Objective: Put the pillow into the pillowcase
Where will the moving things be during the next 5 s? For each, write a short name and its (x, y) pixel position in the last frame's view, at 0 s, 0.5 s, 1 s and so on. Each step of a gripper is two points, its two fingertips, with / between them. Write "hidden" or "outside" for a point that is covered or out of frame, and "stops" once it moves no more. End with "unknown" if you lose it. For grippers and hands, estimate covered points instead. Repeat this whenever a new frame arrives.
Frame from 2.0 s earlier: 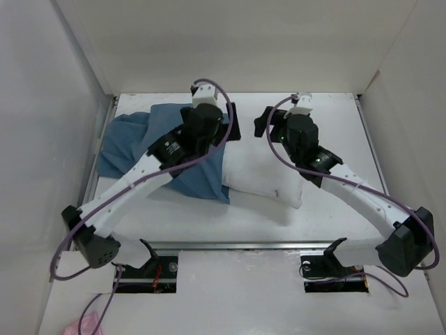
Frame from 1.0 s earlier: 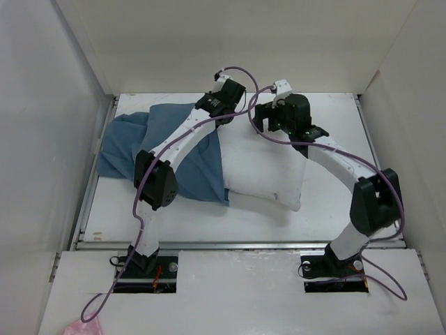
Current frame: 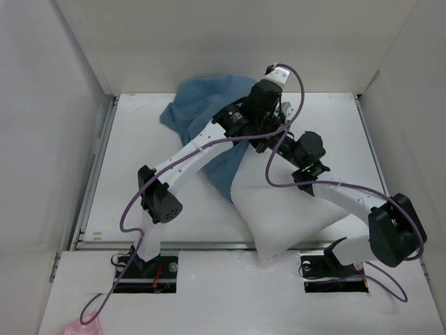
white pillow: (258, 173) (255, 172) (253, 172) (246, 152) (241, 149) (242, 148) (244, 146) (244, 145) (244, 142) (245, 138) (245, 137)
blue pillowcase: (213, 129) (214, 130) (214, 131) (221, 107) (223, 105) (226, 105) (229, 103) (230, 104) (231, 106) (227, 104) (225, 104)
robot's left gripper: (265, 109)/(266, 109) (269, 108)/(270, 109) (267, 108)/(268, 108) (284, 126)/(286, 127) (277, 166)/(279, 167) (269, 187)/(286, 200) (197, 154)/(226, 149) (183, 172)/(208, 165) (183, 174)/(207, 167) (196, 166)/(217, 159) (205, 158)/(207, 158)
robot's right gripper: (239, 127)/(239, 127) (271, 140)/(293, 136) (272, 152)/(272, 152) (264, 125)/(264, 125) (263, 123)/(263, 123) (268, 121)/(272, 126) (274, 132)/(291, 135) (232, 163)/(254, 156) (246, 150)/(246, 150) (253, 131)/(254, 131) (253, 129)/(253, 129)

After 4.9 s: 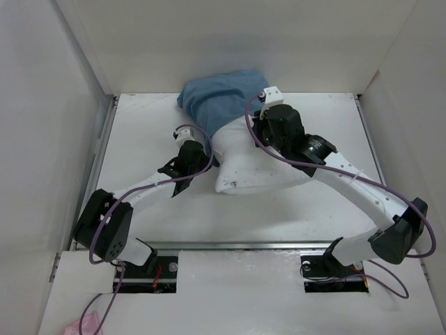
white pillow: (245, 137) (243, 137) (241, 137) (240, 138) (240, 138) (239, 138) (239, 138) (231, 141) (221, 147) (219, 150) (218, 151)
blue pillowcase: (224, 105) (226, 102) (227, 100) (227, 101) (228, 102) (223, 105) (214, 109) (199, 116) (185, 124) (182, 127) (183, 128)
robot's left gripper: (206, 161)/(209, 160) (218, 158)/(219, 158) (225, 186)/(227, 186) (177, 139)/(202, 134) (186, 133)/(207, 136) (208, 129)/(209, 129) (219, 150)/(221, 150) (222, 173)/(224, 173) (192, 195)/(202, 193) (191, 168)/(221, 167) (211, 156)/(239, 158)
robot's right gripper: (252, 129)/(252, 129) (253, 132)/(253, 132) (242, 134)/(242, 134) (252, 141)/(252, 141) (252, 141)/(252, 141) (250, 139)/(250, 139) (246, 116)/(246, 116) (245, 129)/(245, 130) (228, 137)/(247, 137) (251, 136)/(275, 137) (259, 151)/(276, 151)

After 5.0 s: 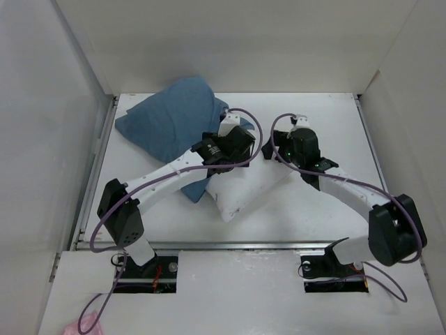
white pillow: (219, 151) (216, 150) (213, 150) (212, 149) (211, 147) (212, 143) (232, 141) (300, 153) (308, 170) (295, 170) (293, 168)
blue pillowcase: (181, 128) (203, 121) (225, 115) (225, 113) (223, 111) (223, 108) (247, 117) (330, 157) (327, 177) (326, 181) (326, 181)
robot's left gripper: (212, 155)/(240, 157) (197, 153)/(223, 154) (188, 150)/(217, 147) (207, 173)/(235, 177) (213, 173)/(215, 173) (215, 164)/(217, 164) (224, 148)/(227, 148) (248, 142)/(250, 142) (218, 149)/(243, 148) (160, 162)/(185, 147) (155, 165)/(177, 149)
robot's right gripper: (261, 148)/(279, 150) (222, 185)/(234, 175) (230, 177)/(248, 164) (268, 150)/(289, 151) (260, 165)/(279, 163) (241, 160)/(252, 156) (256, 165)/(256, 165) (261, 190)/(261, 190) (261, 181)/(274, 174) (231, 140)/(253, 129) (234, 150)/(243, 145)

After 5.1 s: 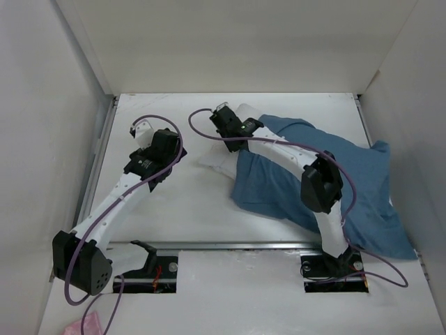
white pillow: (293, 167) (291, 140) (288, 140) (281, 138) (271, 136) (265, 133) (257, 134) (255, 135) (257, 132) (253, 103) (236, 81)
blue pillowcase: (326, 181) (317, 176) (316, 177) (309, 175) (298, 171) (295, 164) (288, 164) (286, 164) (284, 163) (258, 132) (221, 111)
robot's left gripper: (154, 165)/(177, 149) (185, 160)/(206, 148) (223, 149)/(239, 141) (255, 170)/(259, 169) (228, 138)/(229, 138) (218, 142)/(219, 142) (215, 141)/(216, 141) (213, 144)/(214, 143) (210, 143)/(211, 143) (221, 97)/(223, 97) (218, 72)/(220, 73)
robot's right gripper: (238, 144)/(238, 144) (274, 92)/(274, 92) (275, 95)/(275, 95) (275, 97)/(275, 97) (263, 111)/(263, 111) (254, 117)/(278, 101) (266, 99)/(295, 95) (256, 98)/(284, 93) (282, 100)/(291, 100) (295, 55)/(295, 55) (315, 18)/(315, 18)

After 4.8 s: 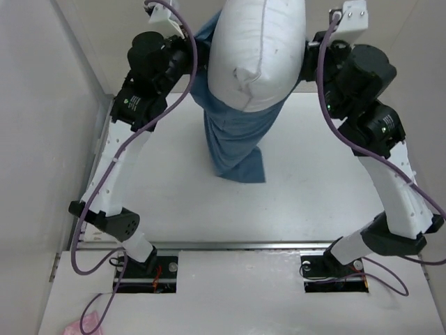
white pillow: (249, 80) (213, 82) (249, 78) (245, 80) (236, 75) (259, 81) (265, 118) (255, 150) (266, 144) (272, 135) (268, 131)
blue pillowcase: (238, 108) (192, 117) (245, 108) (241, 108) (229, 115) (255, 117) (281, 129) (283, 148) (291, 141) (292, 128) (283, 121)
robot's left gripper: (209, 47)/(211, 46) (191, 23)/(193, 23) (206, 32)/(207, 32) (219, 24)/(221, 25) (203, 15)/(206, 15) (222, 25)/(224, 25) (202, 109)/(208, 108) (172, 170)/(188, 161) (207, 165)/(209, 164) (228, 156)/(232, 155) (206, 170)/(221, 169)
robot's right gripper: (307, 41)/(307, 41) (286, 54)/(286, 54) (331, 3)/(331, 3) outside (343, 1)/(343, 1) outside (272, 23)/(272, 23) (216, 120)/(216, 120) (190, 129)/(190, 129) (191, 125)/(191, 125) (183, 144)/(201, 127)

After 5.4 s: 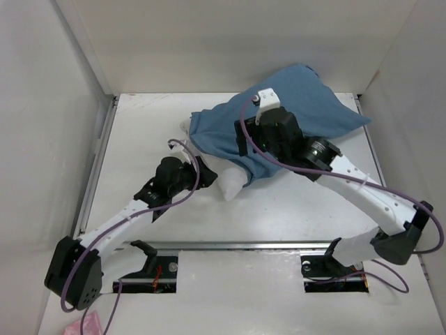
blue pillowcase: (280, 122) (280, 119) (280, 119) (308, 134) (322, 162) (321, 166) (318, 166) (317, 166) (302, 160) (254, 149) (227, 143)
robot's left gripper: (204, 176)/(216, 174) (219, 177)/(227, 177) (224, 173)/(231, 173) (249, 156)/(252, 155) (232, 162)/(248, 160) (202, 144)/(221, 140) (181, 135)/(202, 127) (234, 143)/(246, 143) (220, 122)/(221, 122) (158, 126)/(159, 125) (123, 137)/(142, 119)
robot's right gripper: (236, 139)/(262, 130) (248, 180)/(261, 175) (252, 168)/(252, 168) (231, 177)/(231, 177) (223, 194)/(235, 174) (258, 155)/(285, 151) (304, 150)/(328, 160) (308, 149)/(332, 160) (296, 147)/(319, 155) (258, 139)/(281, 138) (267, 129)/(292, 128)

